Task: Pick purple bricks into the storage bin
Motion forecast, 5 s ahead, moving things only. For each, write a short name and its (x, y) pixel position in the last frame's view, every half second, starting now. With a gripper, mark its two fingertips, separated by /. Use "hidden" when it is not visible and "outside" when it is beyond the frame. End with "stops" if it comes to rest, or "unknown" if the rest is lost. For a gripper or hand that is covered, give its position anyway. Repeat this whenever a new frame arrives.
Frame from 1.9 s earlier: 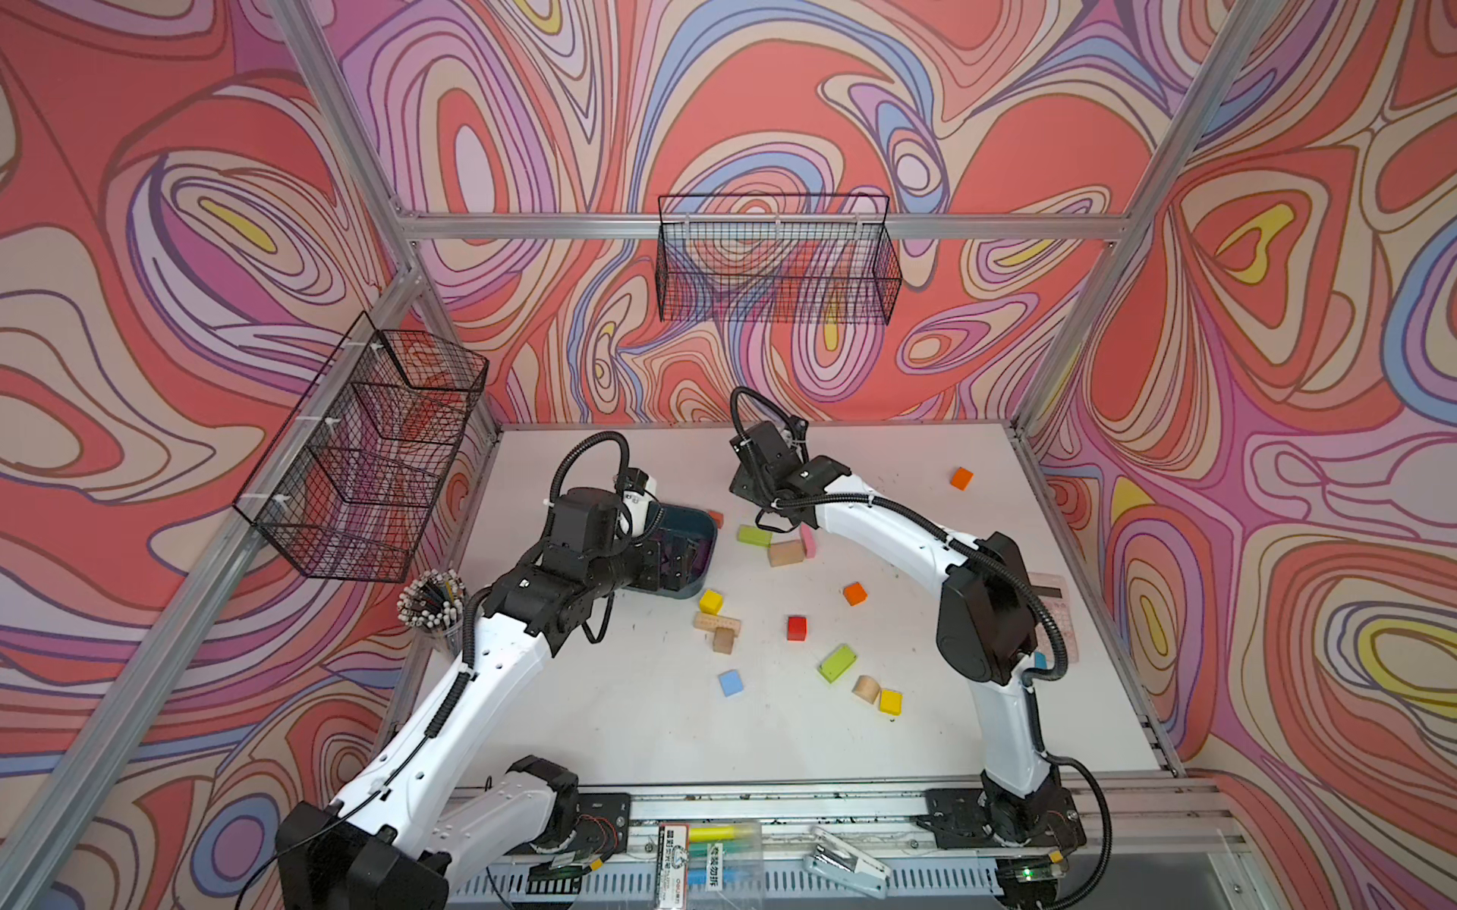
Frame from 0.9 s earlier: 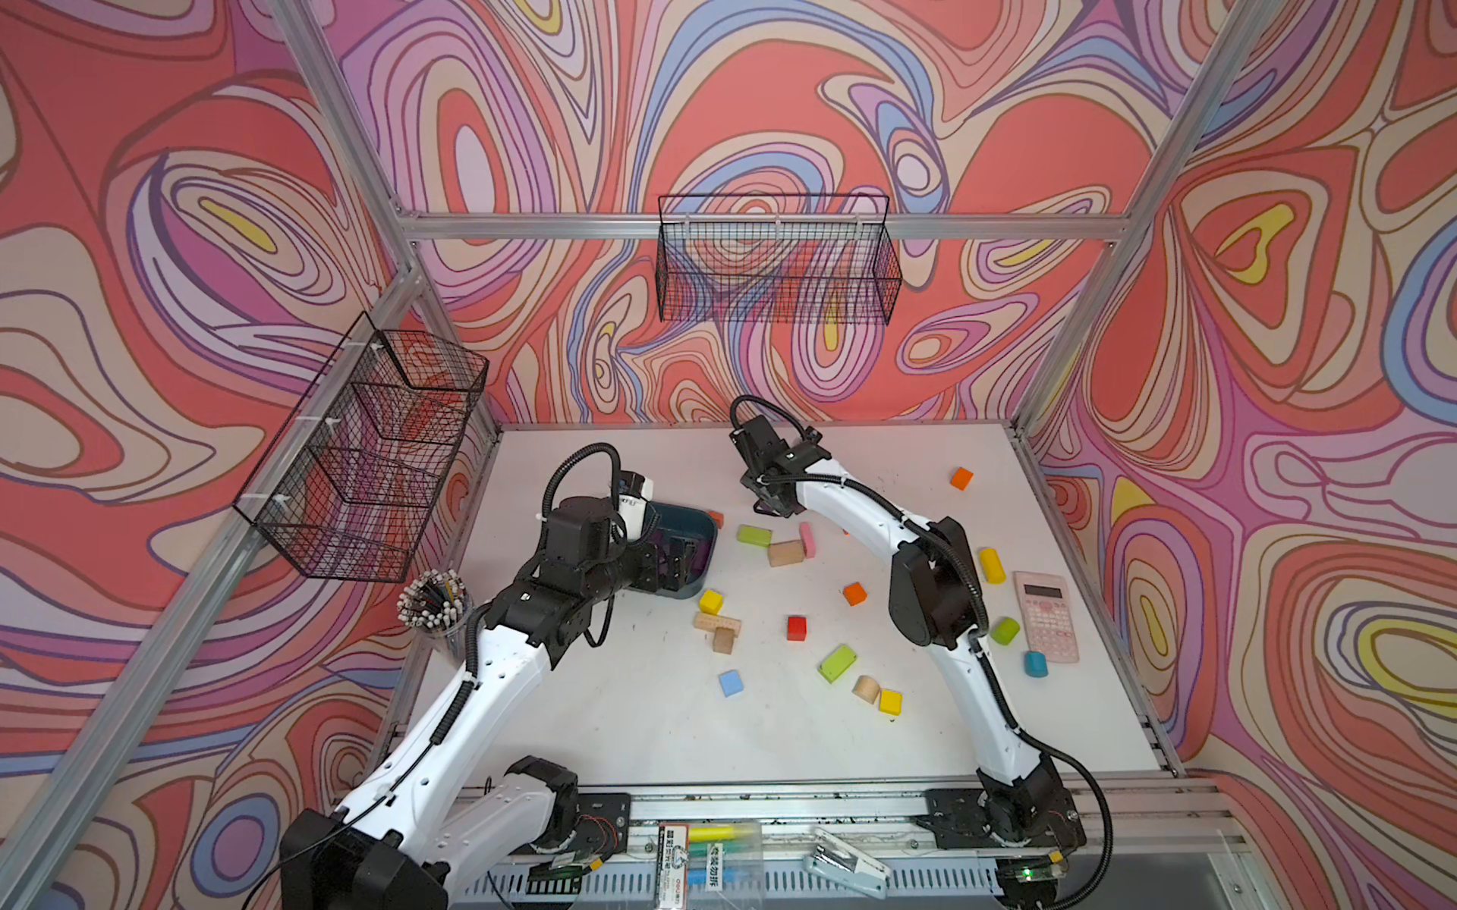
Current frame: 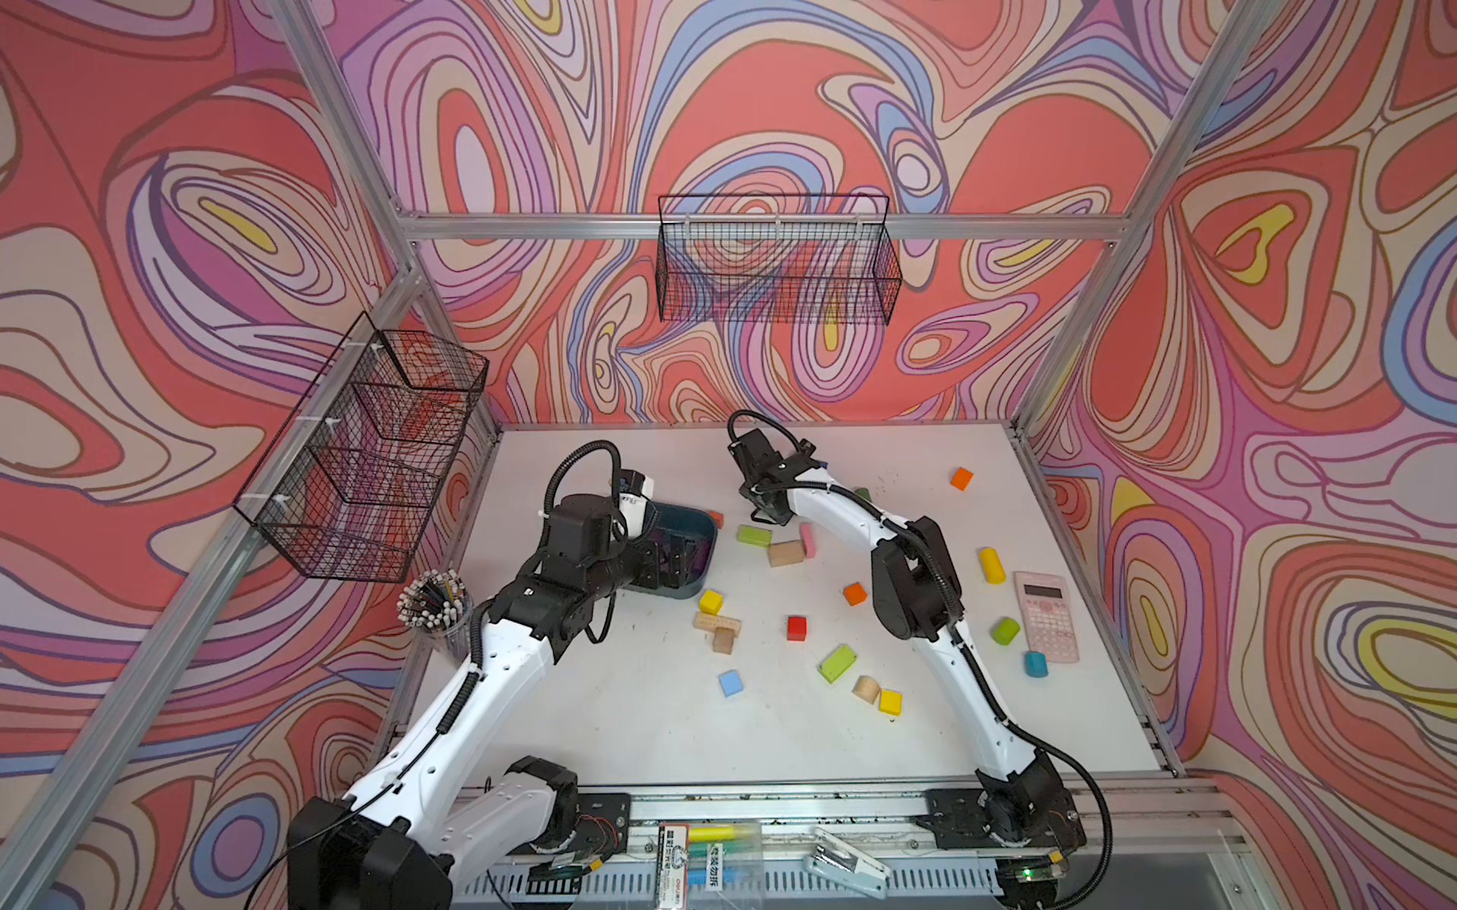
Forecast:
robot's left gripper: (645, 534)/(697, 544) (645, 536)/(698, 544) (642, 538)/(695, 543) (635, 544)/(689, 546) (627, 543)/(681, 544) (614, 544)/(670, 543) (601, 540)/(658, 535) (584, 541)/(640, 528) (569, 543)/(625, 527) stops
robot's right gripper: (759, 488)/(783, 505) (765, 492)/(782, 503) (763, 494)/(773, 500) (757, 485)/(769, 492) (754, 474)/(766, 481) (753, 484)/(766, 490) (743, 486)/(756, 491) (712, 492)/(726, 496) (681, 518)/(695, 520) (659, 536)/(673, 538) (655, 543)/(668, 544)

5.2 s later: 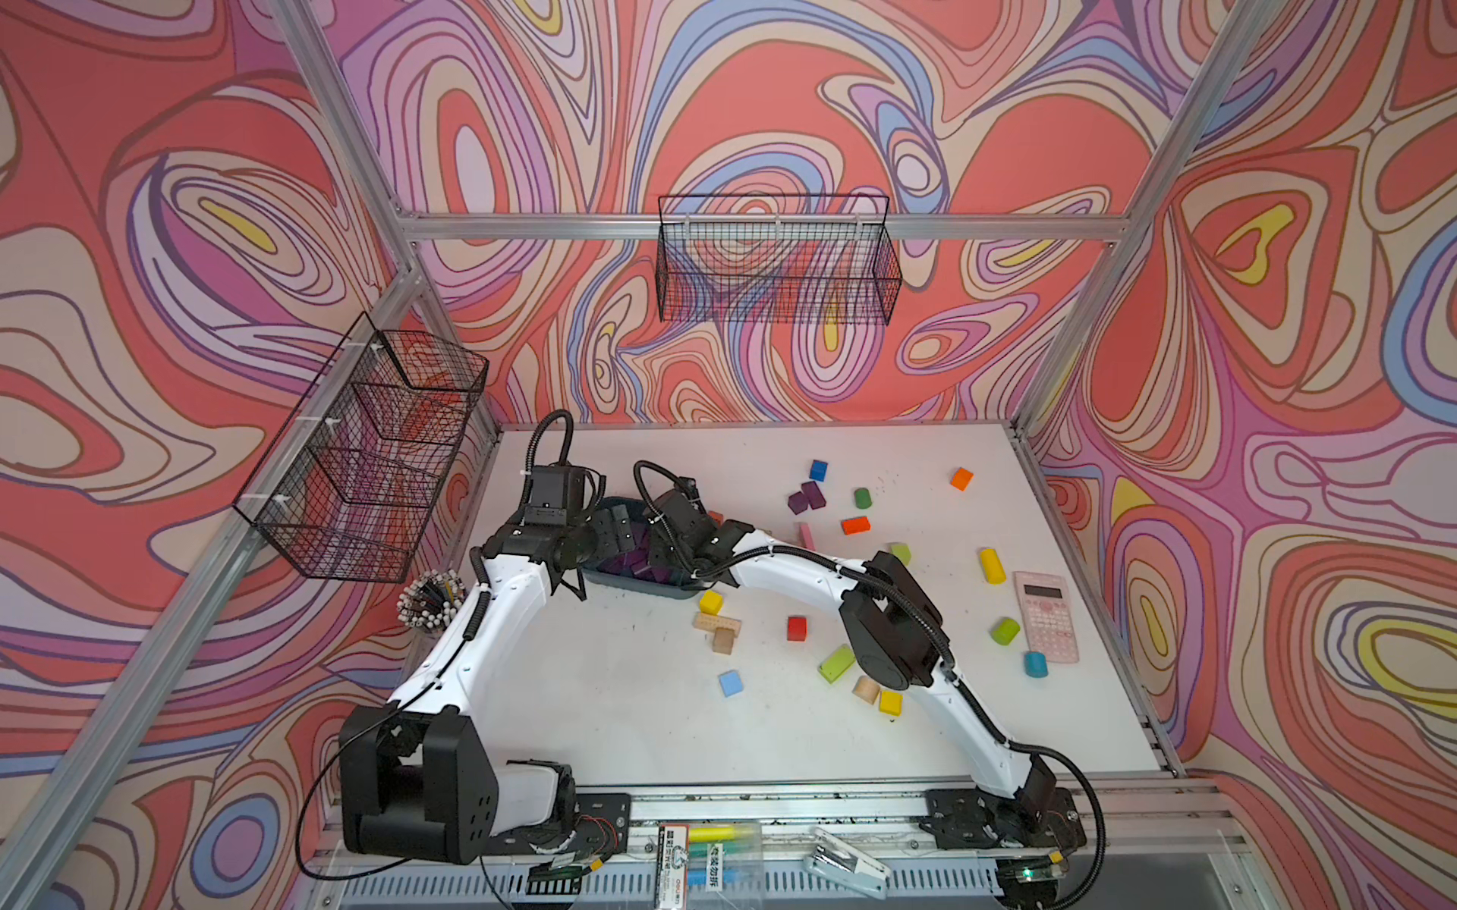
robot's left gripper: (572, 545)/(627, 528) (573, 544)/(627, 527) (574, 543)/(629, 526) (576, 546)/(631, 529) (582, 544)/(636, 527) (613, 541)/(668, 532) (638, 537)/(694, 538) (675, 541)/(729, 554) (673, 540)/(728, 555) (662, 542)/(718, 555) (661, 543)/(718, 557)
robot's right gripper: (654, 543)/(667, 545) (646, 531)/(672, 534) (684, 477)/(718, 484) (725, 462)/(774, 470) (765, 458)/(818, 469) (800, 461)/(849, 479) (812, 470)/(858, 492) (805, 486)/(848, 506) (798, 496)/(837, 512) (794, 500)/(829, 511) (785, 490)/(813, 489)

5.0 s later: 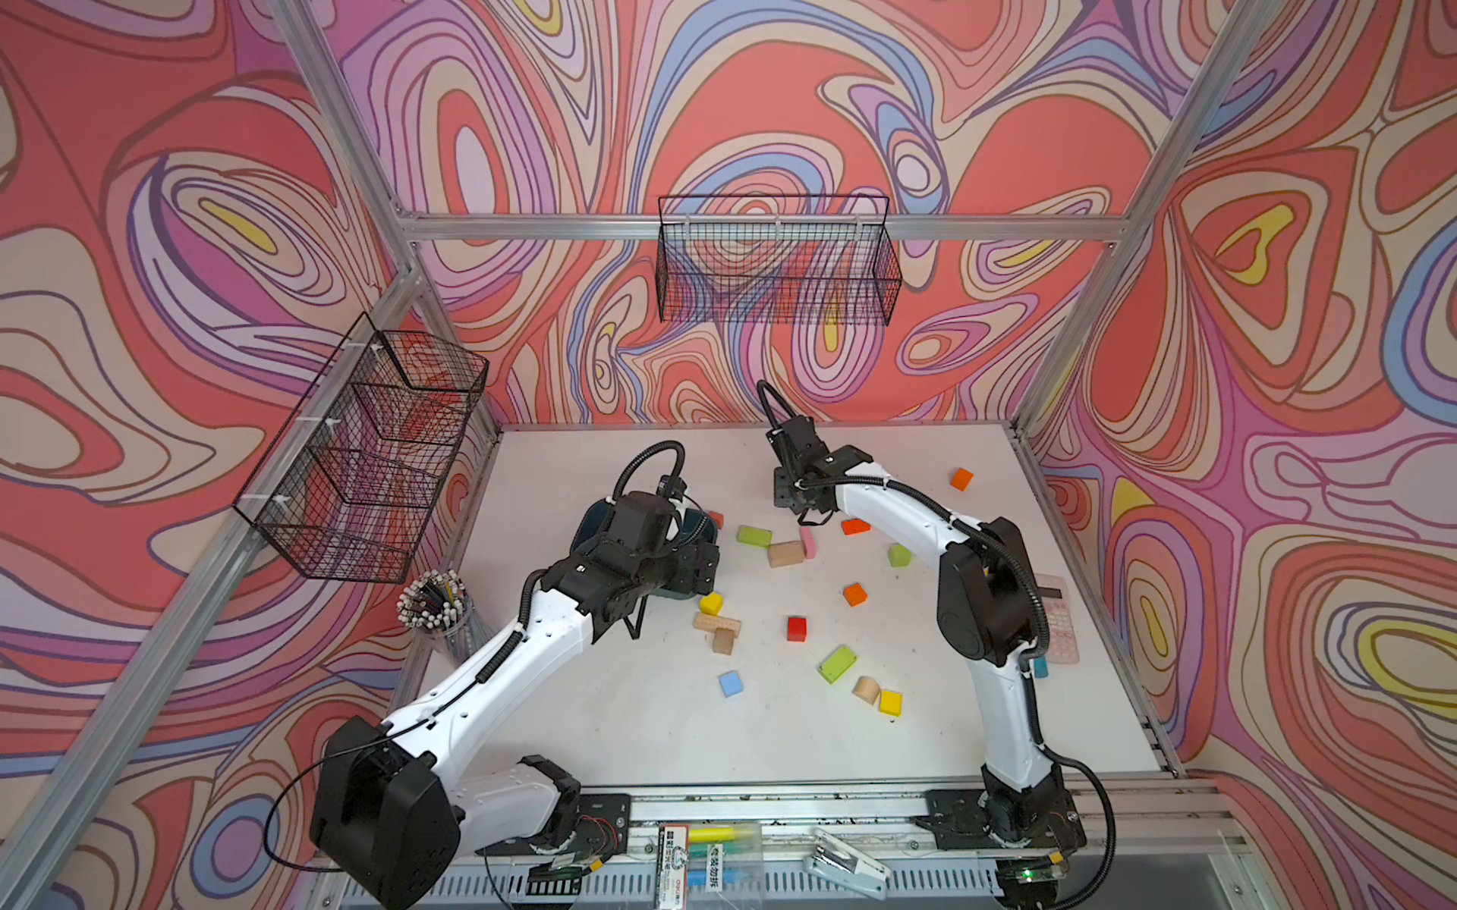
robot's left gripper: (661, 543)/(718, 557) (656, 541)/(712, 555) (645, 547)/(702, 562) (642, 549)/(699, 566) (640, 548)/(697, 565) (639, 546)/(696, 563) (638, 547)/(696, 564) (636, 545)/(694, 561) (594, 534)/(654, 532) (573, 539)/(631, 529) (553, 537)/(612, 521)
robot's right gripper: (785, 490)/(813, 489) (785, 502)/(812, 495) (789, 514)/(813, 507) (781, 504)/(804, 498) (781, 508)/(802, 501) (776, 498)/(799, 493) (778, 496)/(796, 493) (780, 492)/(792, 491) (777, 453)/(790, 453) (718, 473)/(731, 471) (668, 500)/(681, 498)

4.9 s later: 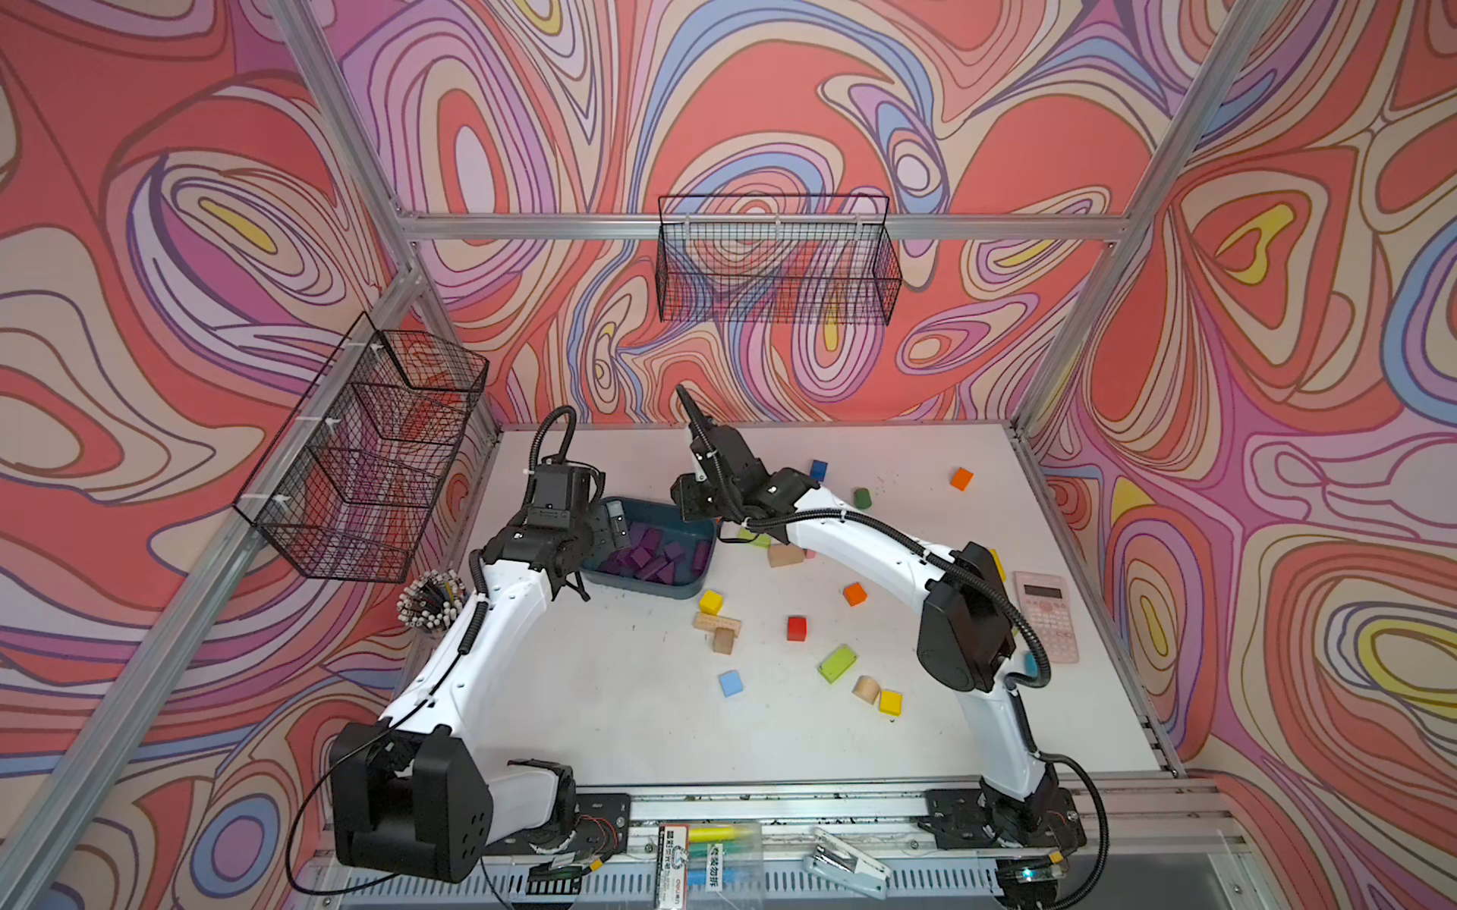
robot's left gripper: (555, 537)/(614, 521) (545, 537)/(605, 519) (551, 538)/(610, 519) (554, 538)/(612, 519) (553, 539)/(611, 520) (553, 539)/(612, 520) (561, 537)/(619, 519) (559, 543)/(618, 529) (580, 538)/(632, 527) (657, 536)/(707, 530) (675, 530)/(725, 526)
robot's right gripper: (673, 494)/(687, 492) (657, 527)/(669, 526) (653, 530)/(665, 531) (641, 518)/(659, 520) (637, 509)/(662, 511) (663, 455)/(705, 460) (731, 440)/(782, 448) (798, 461)/(849, 469) (831, 498)/(882, 501) (852, 535)/(902, 538) (835, 525)/(879, 524)

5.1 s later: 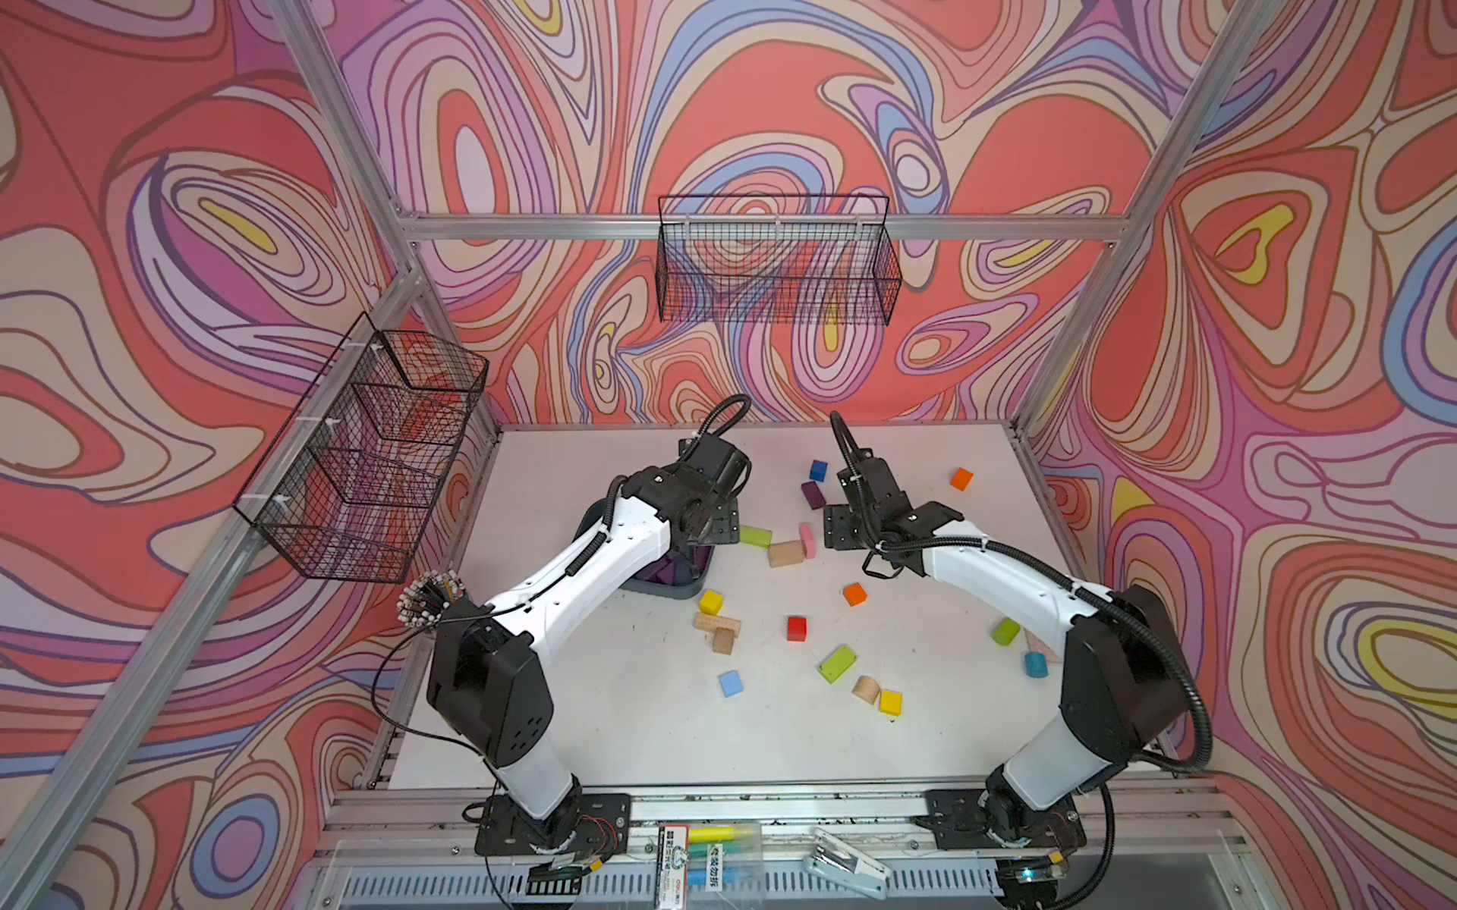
long purple brick: (813, 494) hidden hidden hidden hidden hidden hidden hidden hidden (688, 498) hidden
robot's left gripper: (672, 526)/(722, 524) (633, 555)/(685, 557) (638, 579)/(689, 588) (665, 573)/(712, 586) (664, 567)/(708, 582) (664, 568)/(708, 582) (655, 561)/(701, 574) (625, 552)/(675, 558) (587, 549)/(639, 543) (548, 555)/(600, 538) (546, 555)/(598, 537)
robot's right gripper: (828, 522)/(871, 519) (798, 513)/(828, 508) (788, 509)/(815, 503) (790, 504)/(815, 498) (802, 496)/(826, 492) (801, 497)/(819, 494) (805, 498)/(816, 496) (805, 462)/(817, 461) (751, 480)/(763, 478) (684, 509)/(696, 505) (664, 547)/(676, 543)

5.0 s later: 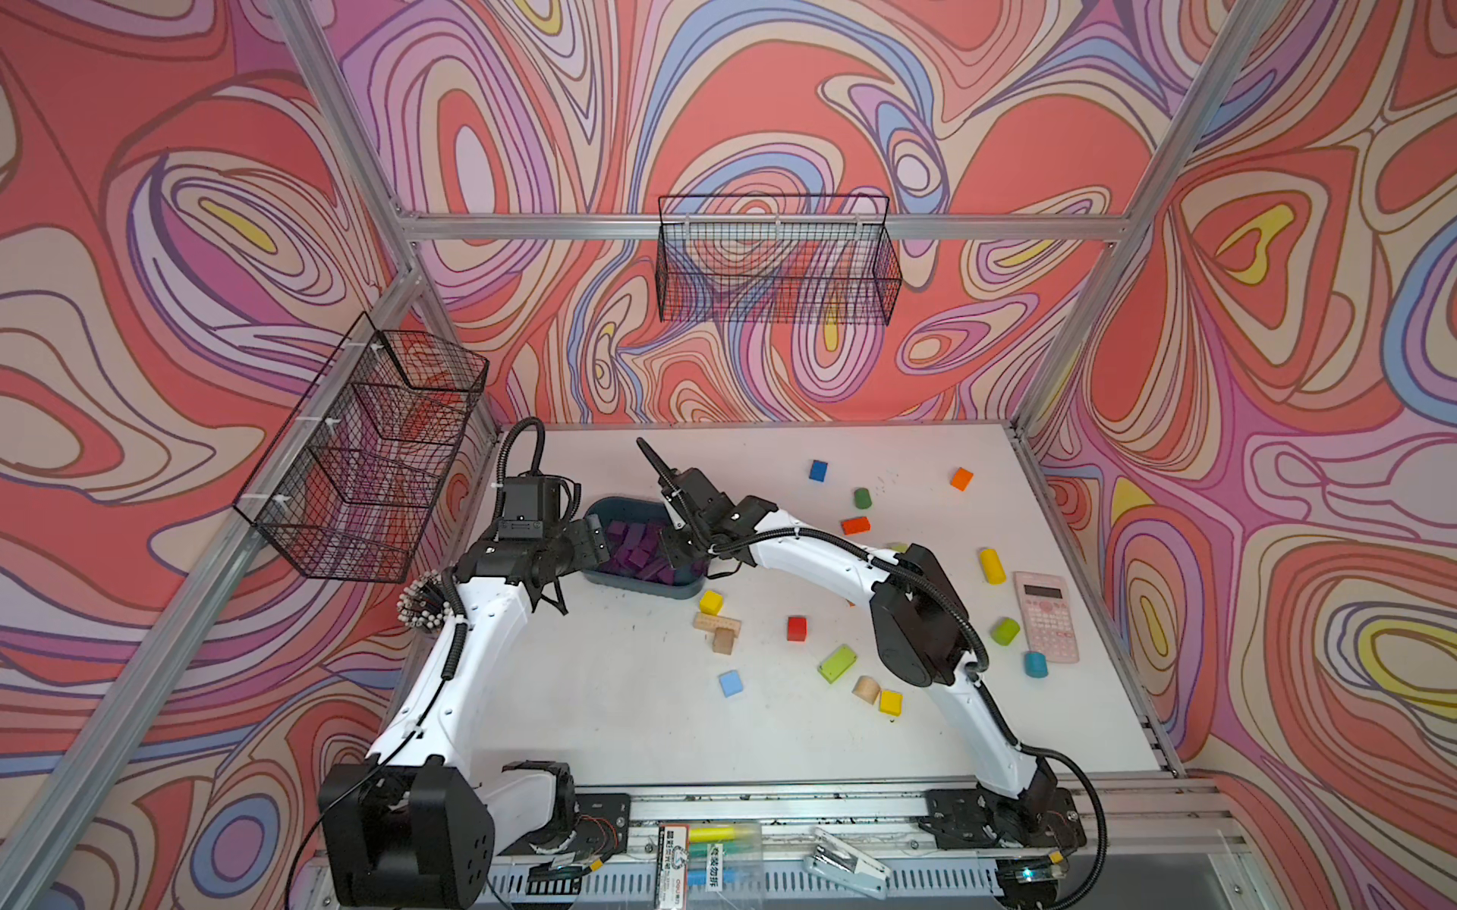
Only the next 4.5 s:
robot's right gripper: (664, 547)/(676, 543) (667, 550)/(679, 546) (657, 543)/(680, 534) (684, 499)/(730, 483) (760, 484)/(812, 471) (833, 472)/(891, 463) (864, 504)/(922, 497) (890, 531)/(946, 529) (901, 538)/(954, 539) (907, 530)/(959, 534)

